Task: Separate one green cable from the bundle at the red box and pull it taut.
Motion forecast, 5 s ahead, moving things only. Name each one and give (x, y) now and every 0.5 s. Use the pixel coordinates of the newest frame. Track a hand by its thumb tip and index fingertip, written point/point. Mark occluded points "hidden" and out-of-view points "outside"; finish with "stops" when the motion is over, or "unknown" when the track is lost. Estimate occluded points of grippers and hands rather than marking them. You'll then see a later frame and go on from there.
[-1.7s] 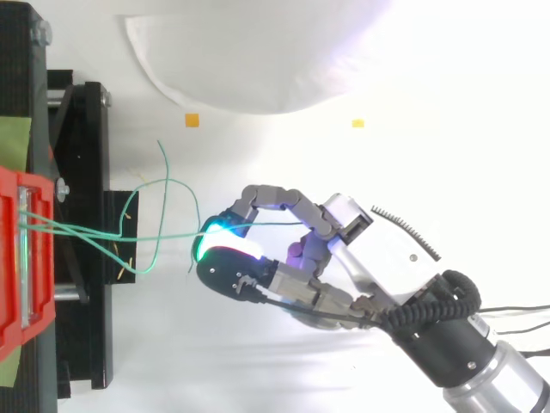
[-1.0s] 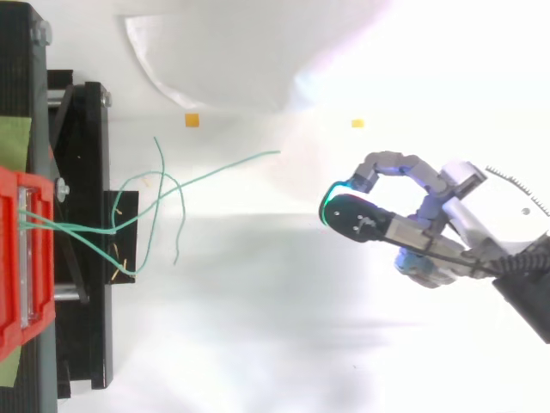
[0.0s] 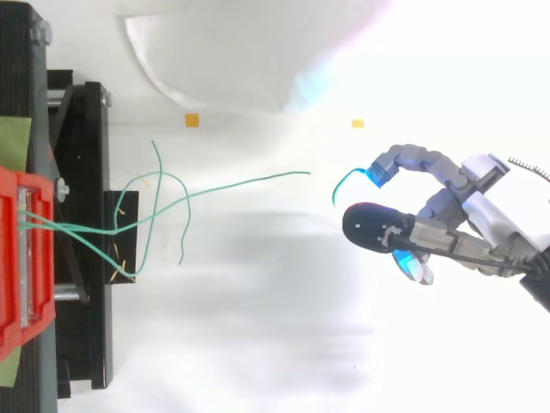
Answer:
five-fingered robot hand: (346, 217)/(340, 200) (354, 212)/(347, 188) (361, 207)/(353, 177) (361, 205)/(352, 174) (361, 203)/(351, 171) (363, 197)/(350, 169) (366, 188)/(348, 167) (371, 177)/(345, 162) (374, 170)/(343, 159) (371, 175)/(342, 162) (368, 181)/(343, 166)

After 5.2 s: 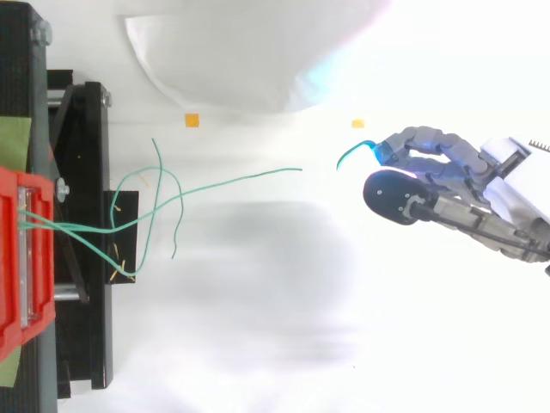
five-fingered robot hand: (367, 184)/(343, 168) (361, 198)/(347, 168) (354, 212)/(346, 174) (341, 218)/(329, 177) (333, 221)/(317, 176) (333, 222)/(315, 173) (332, 225)/(314, 176) (329, 234)/(312, 185) (326, 246)/(310, 197) (324, 258)/(308, 210) (325, 261)/(310, 213)

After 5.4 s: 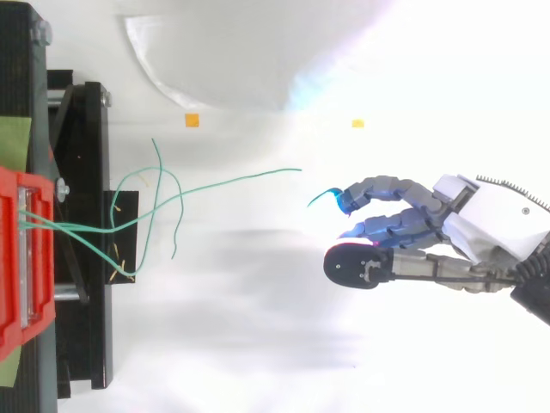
five-fingered robot hand: (327, 261)/(313, 214) (336, 251)/(324, 209) (334, 251)/(318, 211) (332, 252)/(315, 213) (331, 253)/(313, 214) (330, 254)/(313, 214) (330, 254)/(313, 214) (330, 249)/(315, 211) (329, 234)/(311, 206) (333, 223)/(312, 201) (335, 217)/(315, 195)

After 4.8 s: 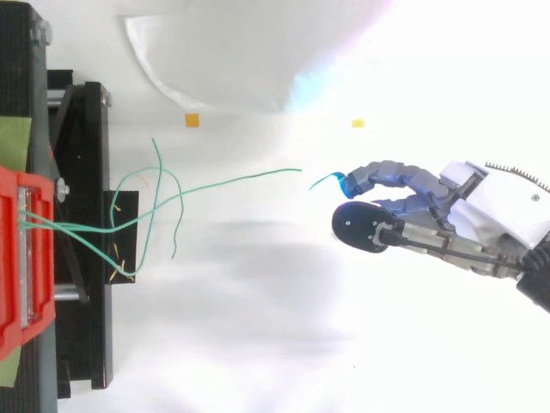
five-fingered robot hand: (335, 219)/(315, 197) (335, 215)/(316, 192) (334, 216)/(316, 189) (333, 214)/(317, 186) (333, 209)/(318, 183) (334, 206)/(318, 183) (336, 201)/(317, 182) (338, 197)/(315, 181) (338, 195)/(315, 179) (336, 198)/(315, 177) (332, 207)/(316, 176)

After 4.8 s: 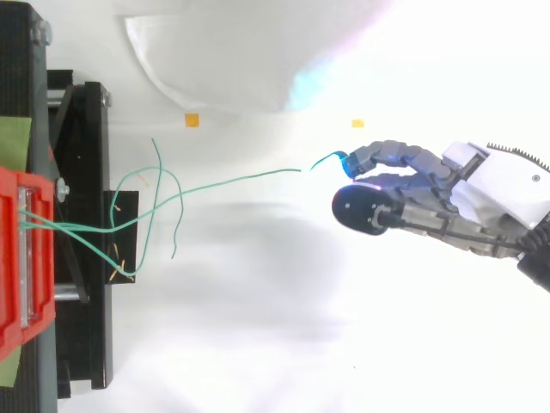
five-fingered robot hand: (335, 200)/(315, 176) (328, 218)/(317, 176) (328, 223)/(317, 176) (330, 218)/(319, 174) (331, 216)/(321, 174) (330, 226)/(320, 181) (326, 229)/(313, 184) (309, 234)/(285, 190) (291, 238)/(253, 202) (276, 245)/(226, 211) (268, 254)/(213, 216)

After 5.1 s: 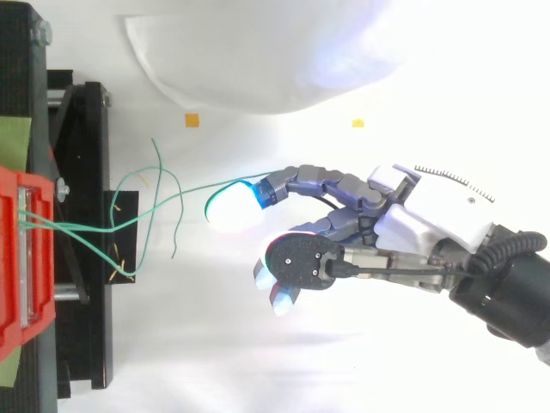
five-fingered robot hand: (267, 256)/(211, 217) (265, 257)/(205, 219) (261, 260)/(194, 223) stops

